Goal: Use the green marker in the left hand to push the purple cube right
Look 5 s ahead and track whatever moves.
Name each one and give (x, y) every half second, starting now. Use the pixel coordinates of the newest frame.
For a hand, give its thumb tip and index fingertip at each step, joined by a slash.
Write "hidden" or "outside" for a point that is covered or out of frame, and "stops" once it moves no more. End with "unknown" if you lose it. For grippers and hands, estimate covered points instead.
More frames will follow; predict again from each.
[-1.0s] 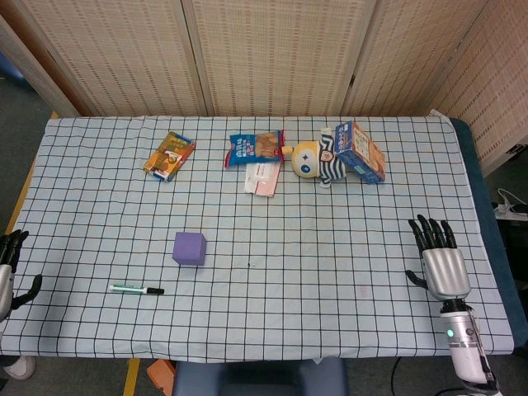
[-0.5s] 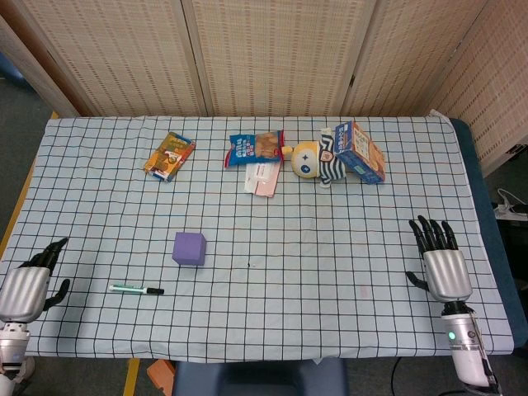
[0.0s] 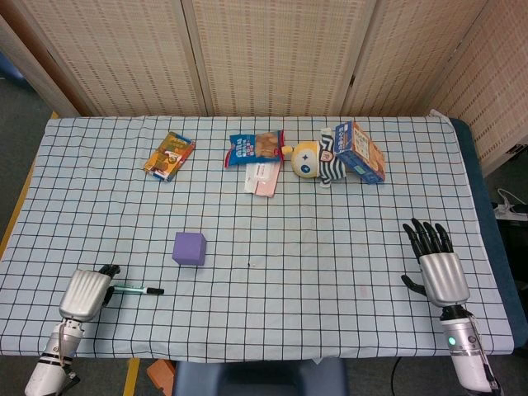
green marker with black cap: (137, 290) (137, 290) (137, 289) (138, 287) (135, 278) (124, 258) (127, 246) (148, 245) (168, 246) (187, 246) (204, 246)
purple cube: (190, 248) (190, 248) (190, 248) (190, 248) (190, 248) (190, 248) (190, 248) (193, 249) (207, 252) (226, 252) (242, 253)
left robot hand: (111, 289)/(118, 269) (123, 293)/(131, 275) (124, 292)/(132, 276) (126, 290)/(133, 275) (123, 283)/(129, 267) (112, 263)/(117, 248) (114, 250)/(120, 235) (135, 249)/(142, 234) (156, 250)/(164, 235) (175, 249)/(183, 234) (193, 248)/(202, 234)
right robot hand: (403, 276)/(404, 224) (404, 279)/(406, 227) (404, 280)/(405, 227) (404, 281)/(404, 228) (403, 281)/(403, 229) (403, 279)/(404, 227) (406, 278)/(408, 225) (411, 276)/(415, 223) (414, 276)/(420, 223) (418, 278)/(426, 223) (421, 279)/(430, 223)

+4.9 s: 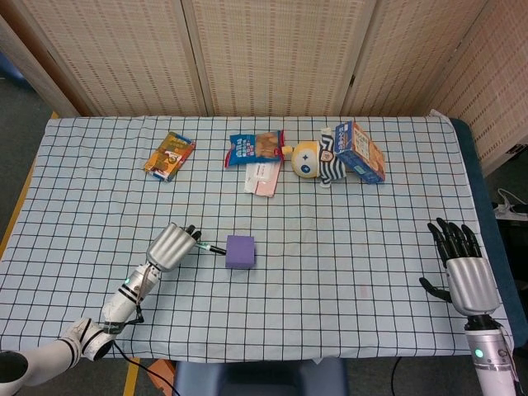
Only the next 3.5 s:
green marker with black cap: (202, 246) (214, 245) (231, 251) (253, 253) (267, 252) (225, 249) (179, 249) (160, 246)
purple cube: (240, 252) (251, 253) (269, 257) (290, 257) (301, 253) stops
left robot hand: (191, 248)/(200, 234) (202, 247)/(211, 233) (221, 252)/(231, 239) (244, 253)/(254, 242) (259, 252)/(268, 240) (214, 250)/(223, 237) (168, 252)/(176, 237) (150, 251)/(159, 234)
right robot hand: (421, 279)/(429, 224) (424, 278)/(435, 223) (426, 278)/(436, 223) (432, 278)/(446, 221) (440, 278)/(457, 221) (432, 278)/(445, 222) (423, 279)/(433, 223) (420, 279)/(428, 224)

